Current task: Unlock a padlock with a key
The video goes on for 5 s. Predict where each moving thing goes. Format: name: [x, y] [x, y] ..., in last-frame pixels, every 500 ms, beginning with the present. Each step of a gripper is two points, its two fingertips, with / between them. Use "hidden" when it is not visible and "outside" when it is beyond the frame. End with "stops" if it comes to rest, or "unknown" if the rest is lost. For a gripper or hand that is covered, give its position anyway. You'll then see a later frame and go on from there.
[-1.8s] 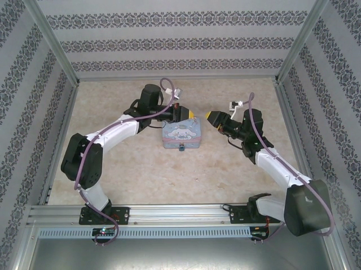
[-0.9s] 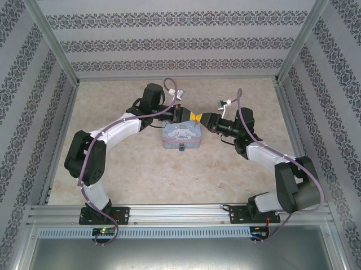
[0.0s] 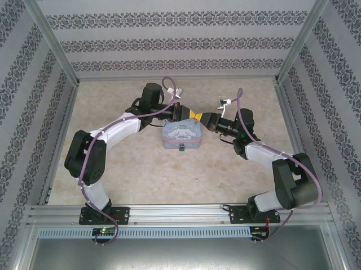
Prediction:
small silver keys on a ring: [196, 120] [194, 119] [195, 120] [194, 123] [191, 125] [191, 125] [191, 124] [190, 124] [190, 120] [187, 114] [184, 111]
robot's left gripper: [195, 115]/[195, 115] [194, 114]/[194, 114] [187, 115]/[192, 111] [182, 115]/[185, 106] [189, 116]/[191, 109] [192, 118]/[194, 113] [193, 119]/[194, 117] [194, 119]/[194, 119] [193, 114]/[193, 114] [188, 108]/[188, 108] [183, 102]/[183, 102]
robot's right gripper: [195, 115]/[195, 115] [194, 116]/[194, 116] [196, 119]/[196, 119] [194, 120]/[194, 120] [191, 120]/[191, 120] [191, 120]/[191, 120] [190, 120]/[191, 120] [189, 121]/[192, 120] [202, 111]/[210, 114] [199, 112]/[201, 121] [187, 110]/[187, 121]

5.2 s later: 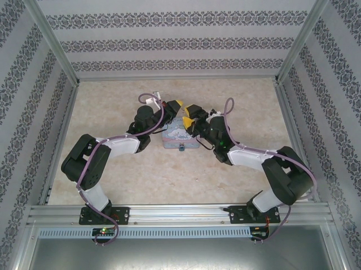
small silver keys on a ring: [183, 109] [182, 108] [181, 107] [190, 109] [197, 117] [198, 124] stops
robot's left gripper: [182, 101]/[182, 101] [181, 102]/[181, 102] [181, 102]/[181, 102] [177, 105]/[179, 98] [181, 111]/[186, 104] [186, 119]/[190, 113] [192, 124]/[194, 119] [196, 123]/[197, 120] [197, 121]/[197, 119] stops
robot's right gripper: [185, 106]/[183, 116] [183, 104]/[181, 109] [182, 106]/[181, 106] [191, 107]/[191, 107] [200, 113]/[200, 113] [201, 123]/[201, 123] [199, 123]/[199, 124] [198, 123]/[198, 124] [198, 123]/[198, 123] [198, 122]/[198, 122] [214, 121]/[216, 127]

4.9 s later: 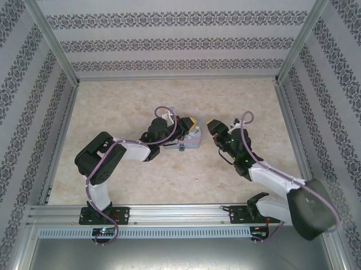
small silver keys on a ring: [197, 127] [193, 115] [193, 115] [191, 114] [190, 115] stops
robot's left gripper: [196, 120]/[196, 120] [193, 109]/[193, 109] [194, 108]/[194, 108] [194, 107]/[194, 107] [193, 106]/[193, 106] [191, 105]/[191, 105] [191, 106]/[191, 106] [191, 106]/[191, 106] [191, 107]/[191, 107] [189, 107]/[189, 107] [187, 108]/[189, 104]
robot's right gripper: [207, 120]/[210, 127] [208, 117]/[211, 121] [194, 113]/[196, 115] [193, 111]/[194, 113] [191, 111]/[192, 112] [192, 112]/[192, 113] [189, 114]/[189, 116] [189, 114]/[190, 115] [189, 114]/[190, 115] [190, 113]/[190, 113] [192, 114]/[192, 114]

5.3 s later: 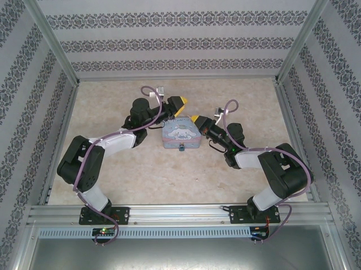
blue and pink cartoon tin box: [182, 133] [182, 133] [182, 133] [182, 133] [181, 132] [181, 127] [181, 125] [182, 123] stops
robot's left gripper: [184, 105]/[187, 99] [183, 109]/[186, 103] [176, 121]/[182, 117] [174, 148]/[185, 149] [176, 151]/[188, 153] [179, 141]/[191, 144] [173, 137]/[186, 141] [182, 135]/[193, 139] [184, 136]/[194, 138] [185, 137]/[192, 137] [184, 137]/[190, 136]
robot's right gripper: [192, 116]/[192, 116] [192, 116]/[192, 116] [196, 115]/[196, 115] [188, 117]/[188, 117] [186, 121]/[186, 121] [187, 116]/[188, 116] stops

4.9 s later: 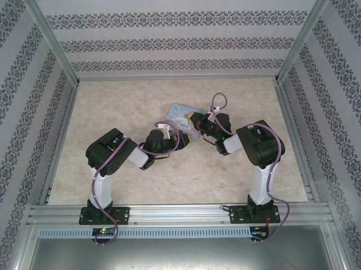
small blue padlock: hidden hidden hidden [176, 132] [177, 132] [180, 131] [182, 126] [183, 123] stops
small silver keys on a ring: [186, 116] [186, 116] [186, 116] [189, 115] [191, 129] [192, 141] [193, 137] [191, 129] [189, 127] stops
robot's left gripper: [184, 137]/[191, 136] [184, 137]/[188, 136] [184, 137]/[187, 136] [184, 135]/[184, 135] [178, 135]/[178, 135] [183, 135]/[184, 134] [184, 127]/[184, 127] [184, 124]/[184, 124] stops
robot's right gripper: [188, 114]/[188, 114] [188, 114]/[188, 115] [188, 114]/[188, 114] [189, 112]/[189, 112] [192, 130]/[192, 130] [195, 142]/[195, 142] [196, 137]/[196, 137] [195, 128]/[195, 128] [191, 126]/[192, 126] stops

